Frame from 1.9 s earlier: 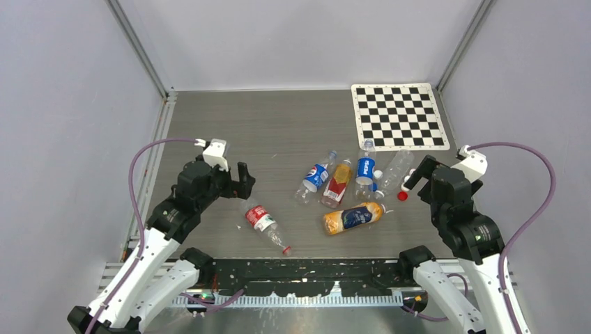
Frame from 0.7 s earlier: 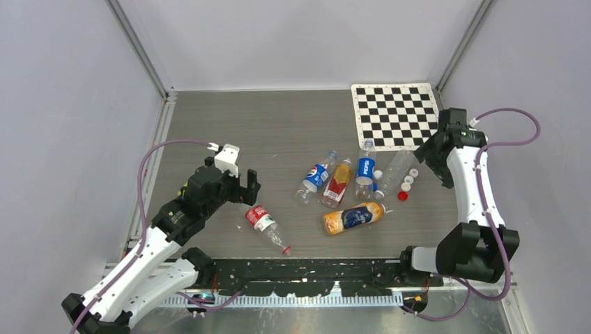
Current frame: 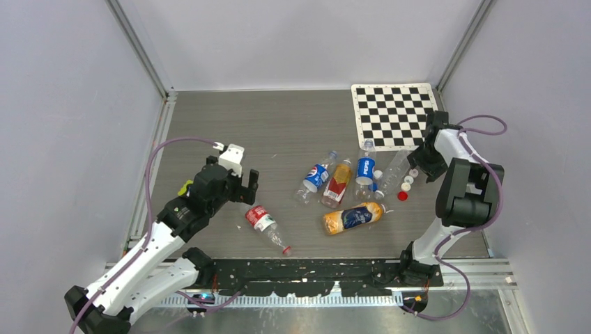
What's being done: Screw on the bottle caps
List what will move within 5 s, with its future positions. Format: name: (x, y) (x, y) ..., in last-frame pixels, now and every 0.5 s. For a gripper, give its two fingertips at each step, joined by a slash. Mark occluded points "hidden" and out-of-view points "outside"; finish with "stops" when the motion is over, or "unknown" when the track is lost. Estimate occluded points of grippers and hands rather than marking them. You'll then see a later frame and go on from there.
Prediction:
robot's left gripper: (230, 175)/(257, 184) (230, 176)/(257, 185) (230, 176)/(257, 186) (230, 177)/(258, 186) (231, 177)/(258, 187) (234, 178)/(261, 188) (254, 177)/(280, 182) (304, 175)/(330, 184) (326, 178)/(349, 191) (327, 183)/(345, 193) (322, 179)/(337, 189)
robot's right gripper: (415, 169)/(428, 182) (411, 169)/(423, 180) (411, 171)/(420, 179) (411, 170)/(420, 178) (412, 169)/(419, 176) (414, 168)/(420, 174) (421, 158)/(428, 165) (413, 169)/(421, 176) (412, 179)/(420, 185) (411, 179)/(419, 185) (407, 174)/(415, 180)

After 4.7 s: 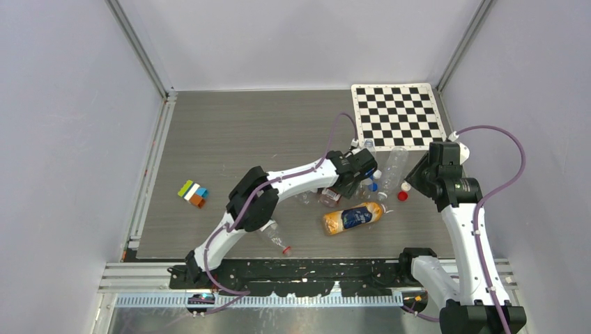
amber tea bottle with red label: (337, 183) (323, 174) (310, 164) (303, 169) (301, 175) (300, 178) (301, 180) (302, 182) (299, 178) (300, 175) (301, 174)
white bottle cap: hidden hidden hidden (341, 150) (327, 159) (324, 167) (324, 171) (323, 172) (319, 167) (320, 163) (322, 161)
robot's left gripper: (328, 183)/(343, 192) (316, 159)/(332, 171) (293, 163)/(305, 180) (291, 164)/(301, 182) (291, 167)/(299, 186) (290, 169)/(298, 188) (293, 174)/(300, 194) (293, 176)/(299, 195) (290, 174)/(299, 191) (288, 170)/(298, 187) (287, 168)/(297, 185)
robot's right gripper: (409, 177)/(417, 183) (402, 164)/(410, 169) (382, 146)/(389, 148) (341, 149)/(346, 148) (326, 159)/(331, 157) (324, 167)/(329, 164) (324, 172)/(329, 169) (323, 172)/(328, 169) (319, 165)/(326, 165) (319, 157)/(325, 161) (319, 155)/(327, 162)

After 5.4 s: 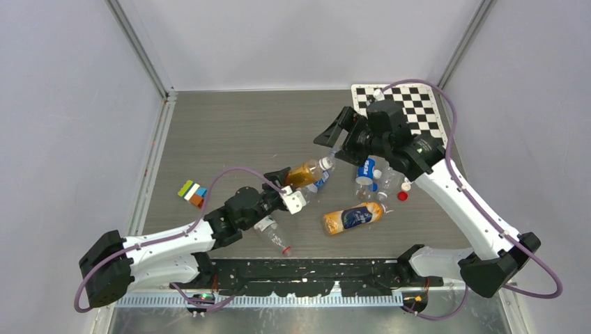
robot's left gripper: (290, 169)/(300, 186) (295, 172)/(303, 190) (296, 173)/(302, 192) (299, 178)/(303, 197) (299, 179)/(303, 199) (299, 180)/(303, 199) (300, 180)/(304, 199) (299, 174)/(304, 193) (287, 165)/(295, 182) (284, 160)/(292, 176) (287, 161)/(297, 177)
robot's right gripper: (316, 141)/(335, 154) (337, 160)/(361, 150) (343, 172)/(354, 156) (338, 174)/(345, 157) (335, 172)/(341, 156) (332, 174)/(336, 161) (330, 174)/(332, 167) (324, 167)/(326, 162) (319, 158)/(324, 160) (319, 150)/(324, 156) (316, 150)/(325, 160)

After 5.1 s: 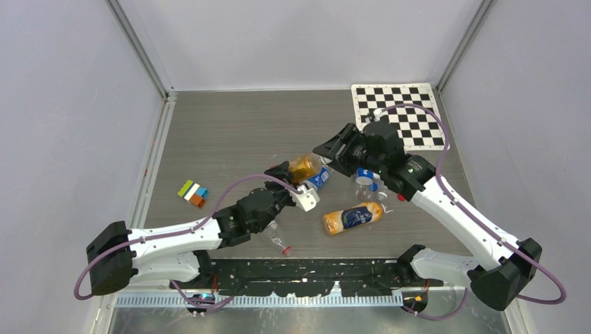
amber tea bottle with red label: (303, 169) (301, 171) (302, 177) (303, 182) (305, 183) (305, 184) (307, 180) (310, 172) (312, 167) (307, 173) (319, 181)
robot's left gripper: (287, 162)/(297, 177) (275, 168)/(287, 183) (286, 177)/(295, 194) (296, 181)/(302, 200) (299, 183)/(304, 202) (300, 182)/(305, 201) (300, 179)/(305, 198) (298, 168)/(307, 186) (298, 163)/(309, 179) (293, 175)/(305, 191) (310, 185)/(321, 201)
robot's right gripper: (316, 150)/(326, 160) (320, 149)/(340, 148) (323, 171)/(331, 153) (327, 172)/(330, 154) (325, 170)/(327, 156) (324, 171)/(325, 161) (325, 170)/(325, 162) (325, 160)/(329, 156) (327, 154)/(333, 155) (326, 156)/(340, 153) (318, 152)/(330, 148)

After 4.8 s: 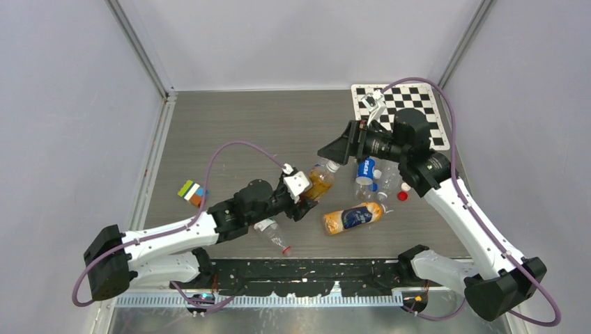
white bottle cap: (332, 165) (333, 161) (330, 157) (322, 151) (326, 152) (334, 157) (333, 155) (330, 153) (327, 151) (334, 154) (332, 152)
robot's left gripper: (306, 184)/(317, 200) (311, 182)/(322, 197) (311, 177)/(323, 191) (304, 174)/(317, 186) (305, 177)/(317, 190) (316, 181)/(326, 196) (316, 180)/(326, 195) (312, 176)/(323, 189) (311, 177)/(323, 189) (319, 180)/(328, 194) (316, 177)/(327, 190)

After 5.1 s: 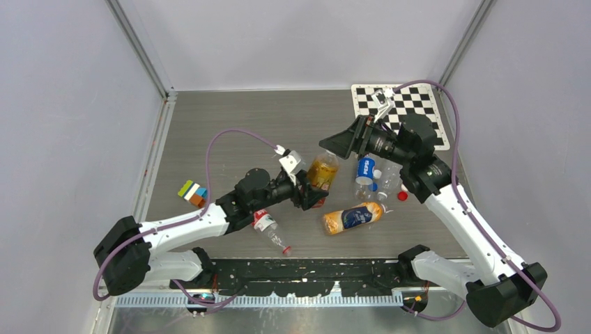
amber tea bottle with red label: (321, 176) (321, 174) (323, 174) (318, 169) (311, 164) (306, 168) (309, 178) (309, 178) (309, 173) (309, 168) (308, 164)
white bottle cap: (331, 151) (330, 149) (332, 148) (327, 141) (320, 138) (317, 143) (323, 154) (326, 157) stops
robot's left gripper: (316, 176)/(327, 189) (313, 175)/(325, 187) (320, 175)/(330, 189) (318, 172)/(329, 185) (303, 169)/(317, 179) (299, 169)/(309, 182) (306, 181)/(310, 197) (308, 182)/(311, 198) (307, 179)/(311, 195) (291, 167)/(301, 185) (289, 158)/(298, 175)
robot's right gripper: (320, 142)/(331, 140) (326, 142)/(339, 139) (323, 140)/(335, 138) (324, 141)/(335, 139) (327, 149)/(337, 144) (333, 162)/(344, 150) (329, 164)/(335, 152) (326, 164)/(330, 153) (326, 161)/(328, 156) (324, 162)/(328, 163) (324, 166)/(328, 169)

